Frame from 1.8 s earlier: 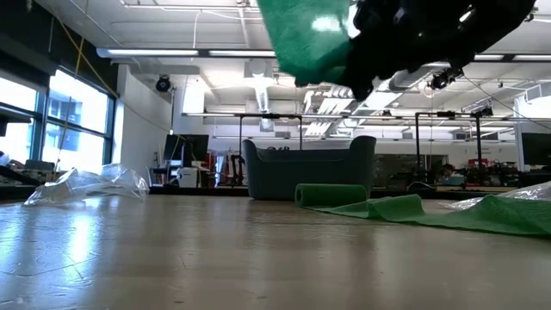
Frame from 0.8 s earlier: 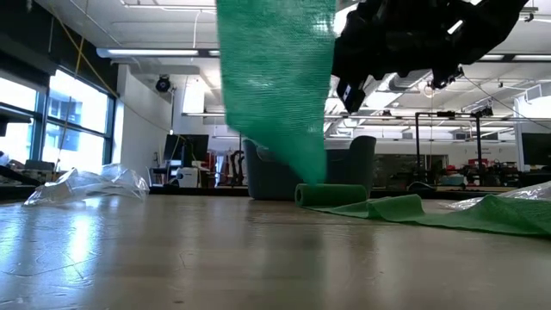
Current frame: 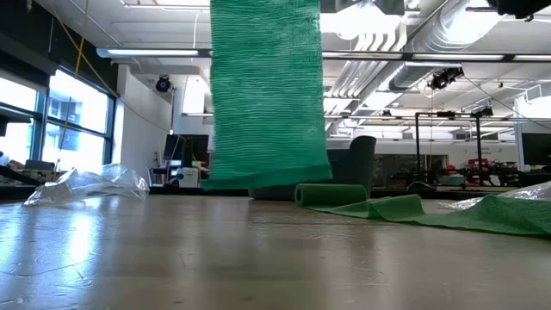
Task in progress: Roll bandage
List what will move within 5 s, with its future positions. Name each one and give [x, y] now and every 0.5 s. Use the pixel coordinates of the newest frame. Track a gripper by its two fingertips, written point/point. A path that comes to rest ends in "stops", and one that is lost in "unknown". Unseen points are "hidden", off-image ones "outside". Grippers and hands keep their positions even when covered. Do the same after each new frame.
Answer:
green bandage: [268, 90] [288, 81] [290, 81] [290, 84] [289, 87] [287, 90] [284, 92] [288, 92] [296, 90] [307, 86] [320, 81]

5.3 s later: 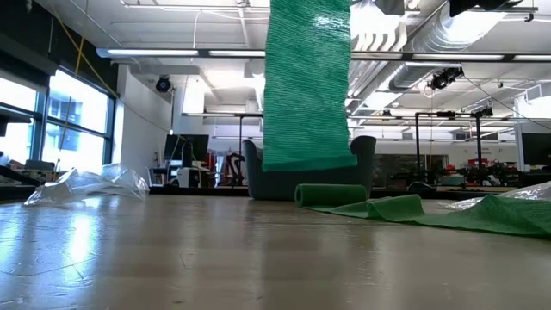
green bandage: [307, 84] [317, 90] [296, 93] [304, 80] [314, 75] [298, 81] [293, 83] [310, 83] [310, 83] [300, 77] [304, 66]
robot's right gripper: outside outside outside outside outside [291, 1]/[291, 1] outside outside outside [303, 2]/[298, 17] outside

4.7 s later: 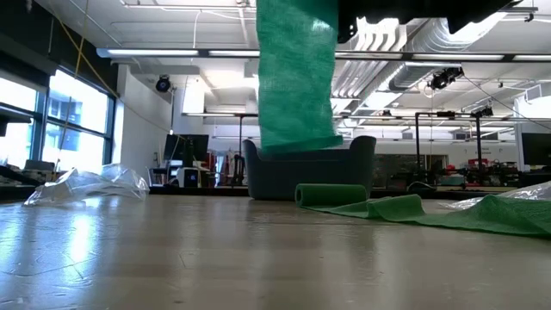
green bandage: [297, 73] [309, 61] [314, 3] [291, 19] [290, 36] [321, 37] [325, 21] [293, 23] [262, 24] [279, 28] [297, 19]
robot's left gripper: outside outside outside [235, 18]/[235, 18] [265, 44]/[265, 44] [320, 28]/[320, 28] [311, 19]/[311, 18] [247, 34]/[247, 34] [234, 34]/[235, 34] [256, 44]/[256, 43] [276, 27]/[276, 27]
robot's right gripper: outside/[297, 2] outside outside outside outside outside outside outside outside outside outside

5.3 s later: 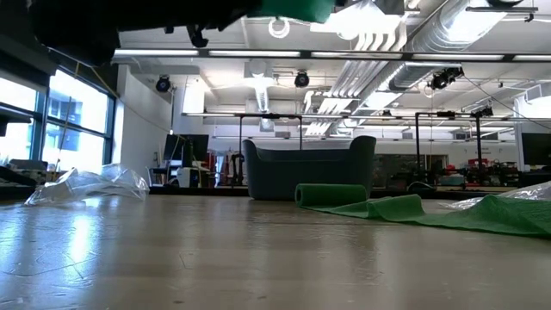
green bandage: [297, 7] [349, 24] [337, 56] [350, 61] [363, 42] [284, 22] [278, 43] [307, 47] [294, 35] [296, 34] [302, 36]
robot's left gripper: outside outside outside outside outside [238, 46]/[238, 46] [251, 64]/[251, 64] [287, 62]/[287, 62] [270, 49]/[270, 49] [242, 49]/[242, 49] [258, 40]/[258, 40]
robot's right gripper: outside [328, 4]/[328, 4] [312, 48]/[312, 48] [316, 72]/[316, 72] outside outside outside outside outside outside outside

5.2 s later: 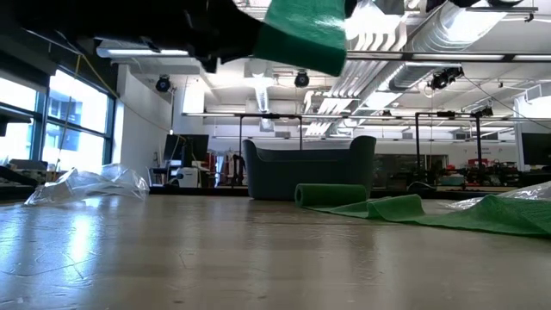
green bandage: [304, 36] [313, 31] [316, 29] [318, 26] [320, 29] [322, 30] [315, 56] [287, 89] [226, 88] [201, 72] [206, 49]
robot's left gripper: [283, 38]/[283, 38] outside outside outside outside outside outside outside outside [238, 1]/[238, 0] outside
robot's right gripper: outside [283, 38]/[283, 41] [286, 79]/[287, 94] [312, 16]/[299, 41] [326, 20]/[312, 47] [360, 44]/[340, 78] [400, 107]/[388, 130] [381, 102]/[363, 119] [378, 127]/[361, 139] [322, 44]/[314, 59] outside

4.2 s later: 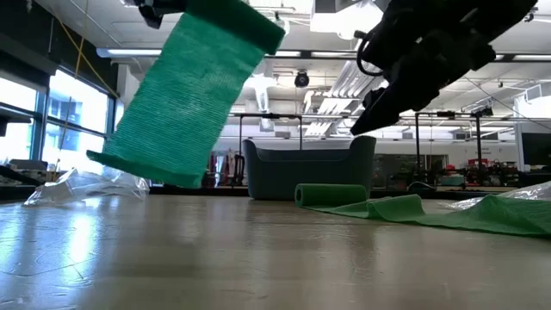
green bandage: [198, 86] [203, 63] [208, 39] [231, 48] [244, 53] [258, 67] [273, 59] [283, 52] [278, 55] [274, 50] [282, 27]
robot's left gripper: [224, 2]/[224, 2] outside outside outside outside outside [231, 3]/outside outside outside outside outside
robot's right gripper: [365, 119]/[351, 130] outside outside outside outside outside outside outside outside outside outside

